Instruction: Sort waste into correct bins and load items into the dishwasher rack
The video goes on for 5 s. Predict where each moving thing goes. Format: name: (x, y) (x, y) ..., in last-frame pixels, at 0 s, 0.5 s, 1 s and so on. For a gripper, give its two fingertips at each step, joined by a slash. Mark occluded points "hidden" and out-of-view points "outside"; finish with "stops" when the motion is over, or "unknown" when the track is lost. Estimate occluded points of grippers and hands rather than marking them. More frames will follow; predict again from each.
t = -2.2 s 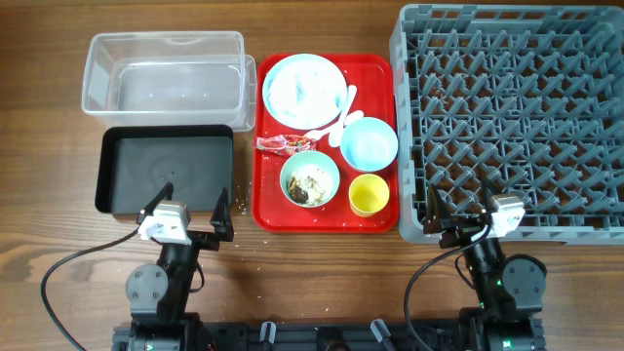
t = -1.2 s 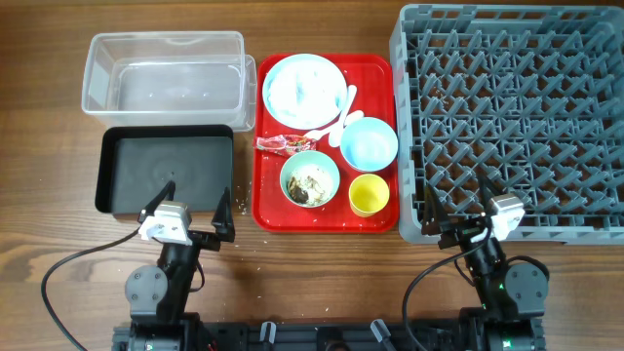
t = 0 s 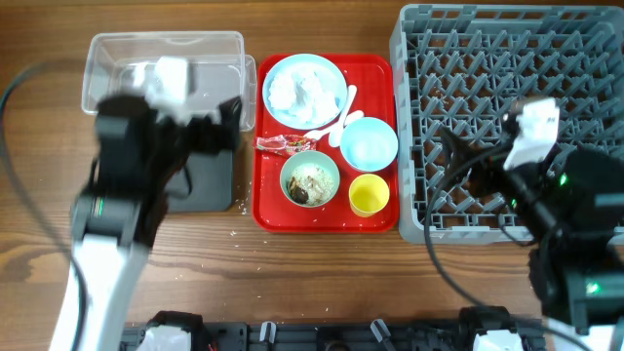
crumpled white napkin: (303, 93) (303, 93) (303, 93) (303, 93) (297, 45) (223, 68) (194, 85) stops
robot's left gripper: (186, 90)/(241, 99) (291, 59)/(335, 76) (286, 84)/(325, 99) (297, 94)/(317, 101) (296, 64)/(296, 64) (183, 59)/(198, 56) (178, 65)/(223, 57) (264, 112)/(311, 109) (318, 140)/(358, 155) (342, 180)/(376, 194) (351, 183)/(372, 191)
robot's right gripper: (443, 129)/(503, 114) (435, 136)/(490, 125) (432, 144)/(486, 135) (432, 144)/(486, 135) (432, 145)/(486, 135) (432, 145)/(486, 135) (432, 144)/(486, 135) (432, 143)/(486, 135) (432, 144)/(485, 137) stops

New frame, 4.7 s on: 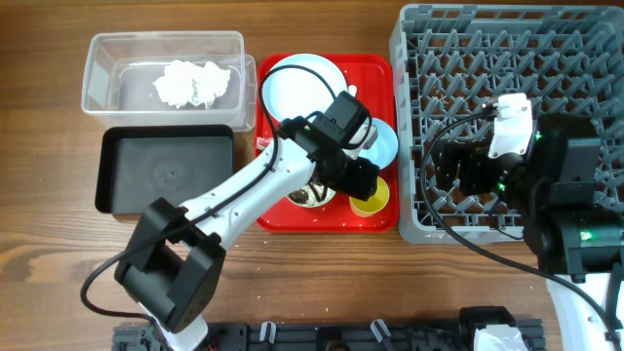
yellow cup: (369, 195) (369, 195) (362, 157) (350, 124) (346, 117) (345, 116) (381, 143) (428, 178) (445, 202) (435, 209) (436, 209)
robot's left gripper: (346, 181)/(376, 193) (353, 189)/(365, 193) (352, 165)/(352, 165) (331, 124)/(331, 124) (332, 123)/(332, 123) (332, 125)/(332, 121) (330, 127)/(333, 119) (290, 123)/(312, 118) (268, 125)/(293, 120) (264, 124)/(291, 120) (253, 122)/(280, 119)
robot's right gripper: (432, 146)/(485, 138) (432, 149)/(485, 142) (421, 148)/(470, 139) (378, 131)/(399, 106) (356, 137)/(363, 110) (353, 132)/(358, 112) (430, 120)/(448, 120) (449, 186)/(479, 195) (436, 188)/(470, 196) (424, 161)/(472, 171) (367, 144)/(413, 145)

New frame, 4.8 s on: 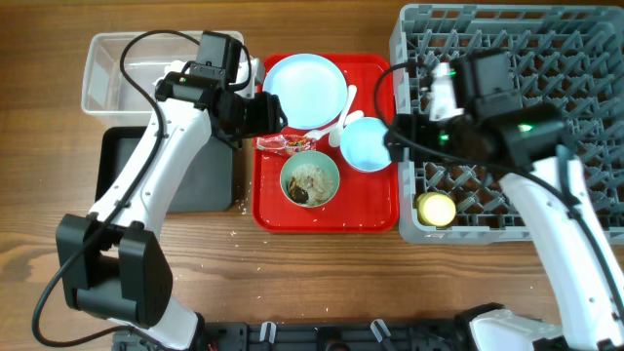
red snack wrapper: (285, 144) (285, 144) (285, 144) (287, 145) (290, 145) (293, 145) (294, 145) (294, 145) (294, 138) (293, 124) (236, 90)
robot's left gripper: (260, 127)/(286, 123) (271, 134)/(297, 132) (272, 144)/(302, 139) (279, 147)/(291, 144) (279, 146)/(279, 146) (260, 124)/(287, 115) (260, 159)/(280, 136) (266, 163)/(280, 138) (276, 151)/(276, 151) (274, 129)/(274, 129) (220, 85)/(220, 85)
robot's right gripper: (381, 142)/(428, 143) (368, 142)/(414, 145) (371, 144)/(418, 147) stops

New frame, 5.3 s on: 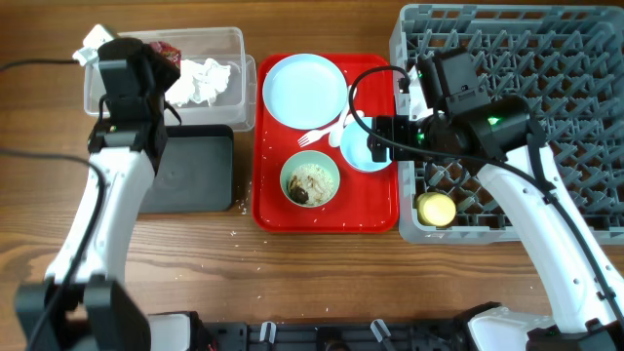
red snack wrapper: (163, 54) hidden (158, 98) stops
green bowl: (310, 178) (310, 178) (310, 178) (309, 179) (307, 182) (245, 169) (186, 154) (182, 138) (197, 138) (229, 148) (267, 157)
rice and food scraps: (309, 185) (309, 185) (309, 185) (309, 186) (307, 189) (238, 182) (172, 177) stops
robot's left gripper: (148, 58)/(151, 55) (171, 83)/(217, 63) (328, 158)/(370, 171) (343, 181)/(358, 186) (339, 194)/(339, 194) (257, 150)/(257, 150) (179, 141)/(179, 141) (162, 117)/(161, 117) (156, 118)/(156, 118) (286, 149)/(286, 149) (323, 180)/(325, 181)
robot's right gripper: (370, 143)/(418, 142) (375, 133)/(426, 132) (462, 116)/(519, 128) (461, 122)/(519, 131) stops

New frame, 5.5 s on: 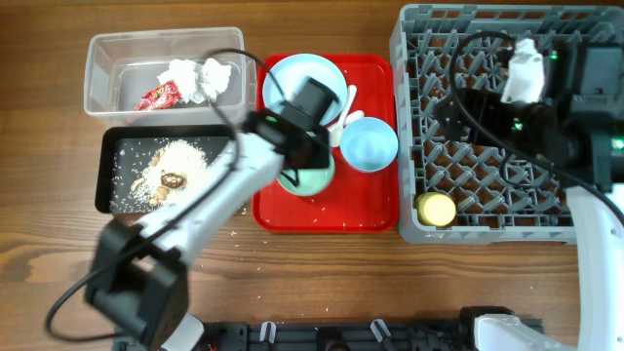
green bowl: (306, 168) (308, 169) (310, 170) (338, 147) (468, 27) (462, 14) (446, 36) (435, 49) (427, 59) stops
robot's left gripper: (301, 154)/(323, 154) (216, 132)/(251, 113) (196, 135)/(236, 109) stops
robot's right gripper: (432, 109)/(478, 116) (322, 148)/(356, 149) (330, 169)/(338, 170) (356, 154)/(357, 154) (502, 60)/(503, 61) (470, 22)/(470, 22) (463, 39)/(467, 39) (417, 44)/(439, 37) (362, 96)/(390, 83) (351, 144)/(372, 145) (347, 168)/(360, 167)

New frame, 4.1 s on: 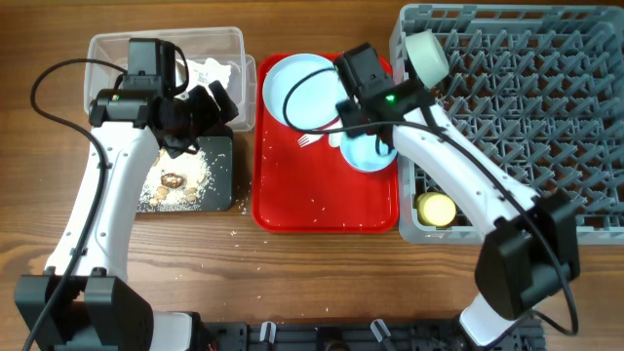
light blue bowl: (369, 144) (366, 149) (361, 154) (349, 164) (348, 160) (347, 155) hidden (477, 93) (464, 100) (449, 112) (435, 125)
robot's right gripper: (350, 121)/(379, 109) (354, 142)/(371, 144) (338, 172)/(351, 171) (368, 149)/(390, 150) (374, 163)/(376, 163) (423, 103)/(423, 103) (492, 92)/(493, 92) (492, 95)/(493, 95) (475, 101)/(477, 101) (428, 132)/(450, 122) (326, 101)/(373, 92)

